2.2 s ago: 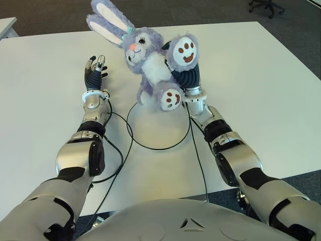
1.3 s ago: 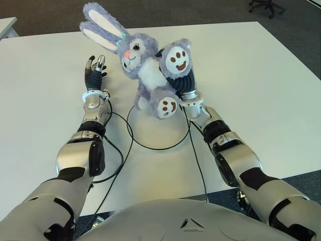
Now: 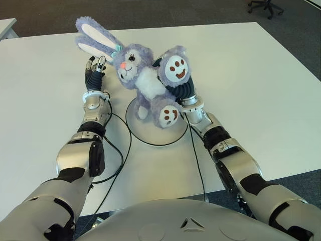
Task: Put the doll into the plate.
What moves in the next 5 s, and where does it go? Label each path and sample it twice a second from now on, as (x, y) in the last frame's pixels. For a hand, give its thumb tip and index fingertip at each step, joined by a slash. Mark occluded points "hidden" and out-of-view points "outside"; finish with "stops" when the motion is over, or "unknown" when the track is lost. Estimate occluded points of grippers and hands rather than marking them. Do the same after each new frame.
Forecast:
purple plush rabbit doll: (145, 79) (144, 85) (144, 87) (143, 88) (143, 89) (142, 91) stops
white plate with black rim: (157, 119) (155, 116) (154, 116) (154, 116) (154, 115) stops
right robot hand: (159, 75)/(153, 66) (157, 80)/(151, 71) (156, 83)/(149, 74) (155, 84)/(148, 75) (155, 85)/(148, 76) (153, 86)/(146, 79) (151, 85)/(145, 82) (150, 85)/(145, 84) (154, 88)/(144, 86) (152, 87)/(141, 74) (150, 88)/(139, 54)

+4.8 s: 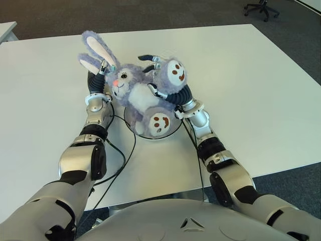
right robot hand: (149, 85)/(138, 58) (150, 93)/(141, 49) (152, 95)/(143, 43) (153, 92)/(146, 41) (156, 92)/(148, 39) (161, 94)/(152, 36) (170, 89)/(163, 33) (187, 73)/(186, 27) (206, 59)/(211, 14) (214, 57)/(226, 14) (212, 58)/(230, 16)

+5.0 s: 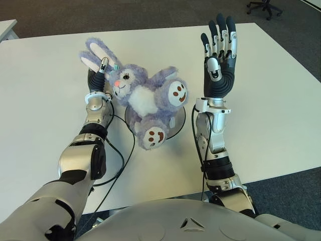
right robot hand: (212, 58)/(230, 16) (215, 56)/(234, 16) (223, 58)/(233, 15) (227, 60)/(229, 16) (222, 56)/(225, 17) (207, 49)/(213, 17) (196, 51)/(204, 26) (188, 55)/(199, 36) (186, 60)/(197, 45) (186, 62)/(196, 51) (187, 62)/(195, 55)

